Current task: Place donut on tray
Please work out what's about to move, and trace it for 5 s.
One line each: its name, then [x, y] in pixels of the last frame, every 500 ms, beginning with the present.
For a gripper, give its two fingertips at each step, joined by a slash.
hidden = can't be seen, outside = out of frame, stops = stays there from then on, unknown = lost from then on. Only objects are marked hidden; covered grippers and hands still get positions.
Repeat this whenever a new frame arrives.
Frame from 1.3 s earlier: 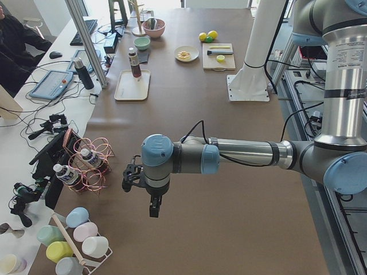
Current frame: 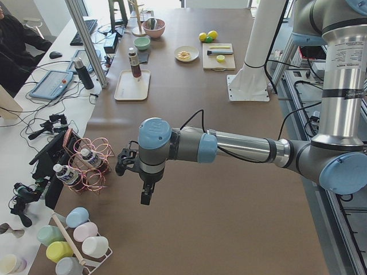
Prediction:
robot's left gripper: [147, 201]/[153, 179] [140, 202]/[149, 181] [138, 208]/[148, 187] [136, 204]/[146, 184] [134, 201]/[145, 181] stops
robot's right gripper: [180, 0]/outside outside outside [177, 7]/[178, 3] [176, 27]/[176, 22] [180, 40]/[180, 36] [183, 45]/[183, 40] [185, 48]/[185, 43] [185, 49]/[184, 45] [184, 47]/[184, 47] [181, 44]/[181, 44]

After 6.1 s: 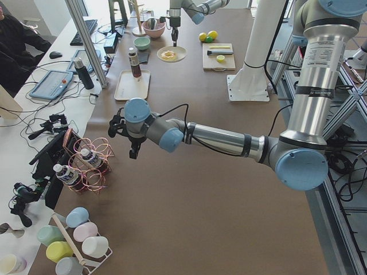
cream round plate: [171, 54] [173, 57] [174, 60] [175, 62] stops
yellow glazed donut: [168, 55] [169, 59] [169, 62] [170, 65] stops
robot's left gripper: [135, 148]/[140, 131] [143, 114]/[145, 99] [159, 90]/[159, 76] [172, 79]/[170, 65] [175, 76]/[174, 62] [177, 75]/[176, 65] [177, 75]/[177, 67] [177, 72]/[177, 69] [177, 71]/[177, 71] stops
robot's right gripper: [172, 45]/[172, 44] [176, 47]/[176, 47] [177, 50]/[177, 49] [177, 51]/[177, 50] [178, 51]/[178, 51] [177, 50]/[177, 50] [177, 49]/[177, 49] [176, 48]/[176, 48] [175, 48]/[175, 48] [174, 48]/[176, 46] [172, 45]/[176, 42]

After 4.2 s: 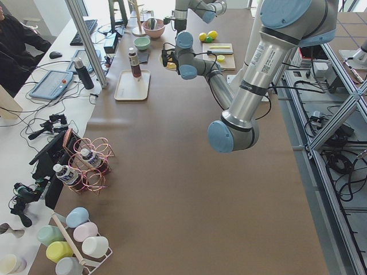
cream round plate: [173, 61] [174, 63] [174, 66] [174, 74] [172, 87] [165, 89] [158, 90] [151, 91] [140, 85] [134, 83] [133, 85]
yellow glazed donut: [171, 65] [172, 66] [172, 69] [172, 76] [168, 89] [162, 90] [155, 92] [147, 93] [136, 88] [131, 86] [131, 88]
robot's left gripper: [177, 72]/[177, 71] [177, 73]/[177, 72] [178, 76]/[178, 76] [177, 81]/[176, 81] [174, 98]/[174, 98] [169, 109]/[169, 109] [163, 109]/[163, 108] [153, 101]/[153, 101] [142, 93]/[142, 93] stops
robot's right gripper: [175, 48]/[176, 48] [173, 47]/[176, 44] [172, 43]/[176, 41] [170, 41]/[174, 39] [169, 41]/[174, 38] [166, 38]/[170, 34] [170, 28]/[171, 21] [178, 18]/[178, 11] [182, 14]/[182, 8] stops

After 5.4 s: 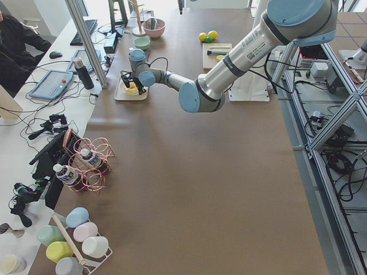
robot's left gripper: [140, 95]/[140, 94] [140, 95]/[139, 94] [138, 96]/[138, 95] [140, 99]/[137, 91] [141, 97]/[136, 87] [145, 95]/[140, 84] [145, 100]/[143, 89] [142, 134]/[144, 120] [147, 177]/[152, 160] [153, 192]/[157, 172] [158, 202]/[161, 182]

